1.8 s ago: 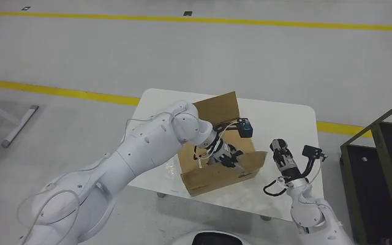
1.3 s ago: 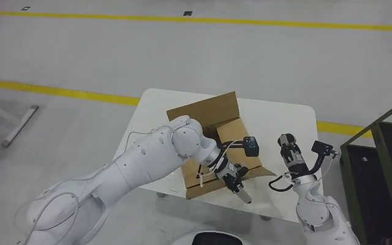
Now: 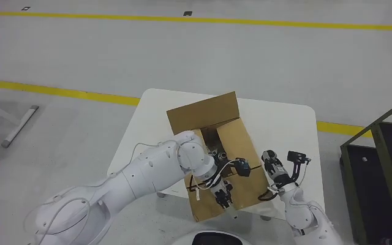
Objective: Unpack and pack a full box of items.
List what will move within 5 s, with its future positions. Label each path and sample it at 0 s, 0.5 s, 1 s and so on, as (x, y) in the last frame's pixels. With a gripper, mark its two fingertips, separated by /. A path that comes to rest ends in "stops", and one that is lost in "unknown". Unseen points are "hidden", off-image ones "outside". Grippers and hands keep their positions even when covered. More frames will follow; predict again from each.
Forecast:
brown cardboard box: (217, 156) (213, 157) (209, 159) (209, 159) (209, 159) (209, 159) (209, 159) (206, 158) (204, 157) (213, 157) (225, 159)
small white spray bottle: (215, 159) (210, 161) (206, 162) (206, 162) (206, 162) (206, 162) (206, 162) hidden hidden (208, 158) (219, 160)
green and black utility knife: hidden hidden (212, 169) (212, 169) (212, 169) (212, 169) (212, 169) (208, 168) (205, 167) (213, 166) (225, 168)
round metal flange: (222, 157) (221, 160) (219, 162) (219, 162) (219, 162) (219, 162) (219, 162) hidden hidden (221, 161) (233, 163)
left gripper: (236, 217)/(233, 213) (235, 189)/(225, 176) (233, 160)/(217, 140) (226, 160)/(213, 143) (219, 160)/(210, 147) (214, 160)/(206, 151) (208, 160)/(203, 153) (203, 158)/(200, 152) (198, 155)/(197, 151) (199, 148)/(196, 146) (201, 142)/(197, 143)
right gripper: (265, 153)/(271, 153) (258, 160)/(264, 160) (251, 168)/(257, 167) (257, 155)/(264, 154) (263, 141)/(270, 141) (265, 141)/(272, 141) (267, 140)/(274, 140) (266, 140)/(273, 140) (266, 140)/(272, 139) (266, 138)/(273, 138) (257, 144)/(263, 142)

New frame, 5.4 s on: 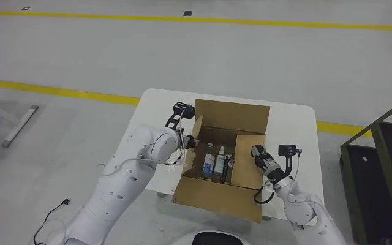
brown cardboard box: (225, 159) (225, 159) (225, 159) (225, 159) (224, 159) (220, 160) (215, 159) stops
clear water bottle with blue label: (208, 161) (204, 161) (203, 161) (202, 161) (201, 160) (198, 160) (195, 161) stops
left gripper: (199, 141)/(196, 144) (181, 143)/(178, 145) (182, 139)/(178, 141) (188, 134)/(183, 136) (201, 132)/(195, 135) (219, 134)/(213, 138) (237, 143)/(220, 129) (251, 151)/(226, 125) (248, 155)/(228, 135) (243, 160)/(229, 150) (238, 165)/(230, 164)
right gripper: (254, 148)/(260, 146) (254, 148)/(260, 146) (267, 145)/(274, 144) (284, 143)/(291, 142) (284, 146)/(291, 145) (262, 155)/(267, 154) (268, 148)/(275, 147) (284, 141)/(292, 141) (284, 142)/(292, 142) (276, 147)/(284, 146) (268, 151)/(275, 151)

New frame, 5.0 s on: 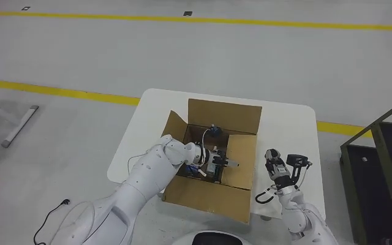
left gripper: (238, 165)/(230, 164) (242, 161)/(234, 162) (246, 158)/(238, 161) (262, 158)/(253, 160) (278, 162)/(269, 162) (284, 171)/(276, 171) (281, 172)/(274, 171) (280, 173)/(274, 172) (281, 173)/(274, 172) (281, 173)/(274, 172) (277, 171)/(270, 170)
right gripper: (268, 151)/(275, 151) (264, 153)/(270, 152) (260, 155)/(266, 153) (288, 148)/(295, 147) (319, 142)/(327, 142) (329, 145)/(337, 146) (320, 147)/(327, 149) (303, 145)/(309, 151) (292, 145)/(298, 151) (288, 149)/(294, 152) (286, 152)/(292, 153)

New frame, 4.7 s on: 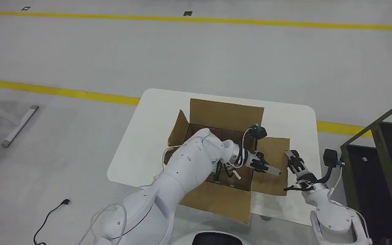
small white spray bottle: (213, 161) (212, 161) (212, 160) (212, 160) (212, 160) (212, 159) (212, 158) (211, 157) (211, 157) (212, 155) (209, 155)
left gripper: (281, 173)/(274, 172) (273, 168)/(266, 167) (259, 157)/(252, 158) (238, 161)/(231, 160) (227, 162)/(218, 162) (222, 163)/(211, 163) (218, 163)/(204, 165) (213, 163)/(197, 166) (209, 163)/(190, 168) (207, 163)/(187, 168) (202, 161)/(184, 168)
right gripper: (287, 151)/(293, 153) (285, 152)/(292, 153) (289, 145)/(297, 147) (310, 133)/(319, 137) (319, 129)/(328, 133) (320, 130)/(328, 134) (321, 131)/(329, 134) (322, 132)/(329, 135) stops

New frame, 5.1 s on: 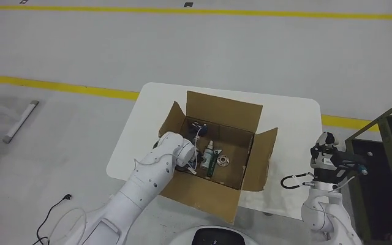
brown cardboard box: (212, 154) (212, 154) (212, 154) (211, 154) (210, 154) (210, 154) (211, 153) (219, 155) stops
small white spray bottle: (207, 154) (208, 155) (208, 155) (207, 155) (206, 155) (206, 155) (208, 155) (214, 156) stops
green and black utility knife: (213, 163) (213, 164) (212, 164) (212, 164) (211, 164) (211, 164) (213, 164) (220, 164) stops
left gripper: (200, 160)/(183, 167) (200, 159)/(184, 165) (201, 159)/(184, 165) (200, 159)/(184, 165) (200, 159)/(183, 165) (199, 158)/(183, 164) (201, 156)/(183, 162) (207, 153)/(187, 157) (210, 155)/(191, 159) stops
right gripper: (324, 134)/(330, 135) (324, 134)/(330, 135) (306, 132)/(324, 135) (287, 141)/(316, 142) (278, 144)/(299, 148) (265, 150)/(279, 153) (273, 152)/(282, 150) (283, 149)/(292, 148) (290, 142)/(303, 146) (301, 138)/(317, 147) (302, 141)/(318, 149)

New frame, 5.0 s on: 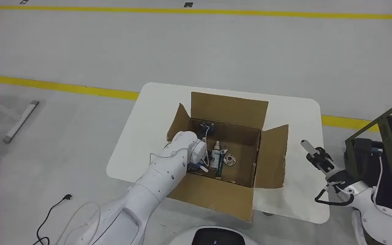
brown cardboard box: (221, 154) (221, 154) (221, 154) (221, 154) (221, 154) (221, 154) (220, 154) (218, 154) (217, 154) (224, 153) (232, 151)
clear water bottle with blue label: (198, 156) (198, 156) (198, 156) (199, 157) (201, 157) (202, 157) (203, 154) (203, 146) (203, 145) (207, 139) (210, 131)
small white spray bottle: (215, 156) (215, 156) (215, 156) (215, 156) (215, 156) (215, 156) (215, 155) (213, 155) (213, 155) (218, 155) (225, 154)
green and black utility knife: (221, 164) (221, 164) (221, 164) (221, 164) (221, 164) (221, 164) (221, 163) (219, 163) (218, 163) (224, 162) (231, 161)
round metal flange: (230, 160) (230, 160) (230, 160) (230, 160) (230, 160) (230, 160) (229, 160) (228, 159) (227, 159) (233, 158) (239, 157)
left gripper: (208, 157)/(191, 157) (207, 158)/(191, 157) (206, 158)/(191, 157) (206, 159)/(193, 156) (207, 159)/(194, 156) (208, 159)/(196, 154) (210, 154)/(198, 149) (211, 146)/(199, 141) (211, 145)/(199, 139) (214, 141)/(202, 135) (216, 134)/(205, 127)
right gripper: (302, 141)/(318, 149) (301, 142)/(317, 150) (300, 142)/(316, 150) (296, 143)/(313, 150) (293, 145)/(309, 151) (289, 148)/(302, 151) (286, 150)/(295, 150) (284, 151)/(292, 149) (283, 151)/(290, 149) (291, 146)/(300, 145) (300, 141)/(309, 140)

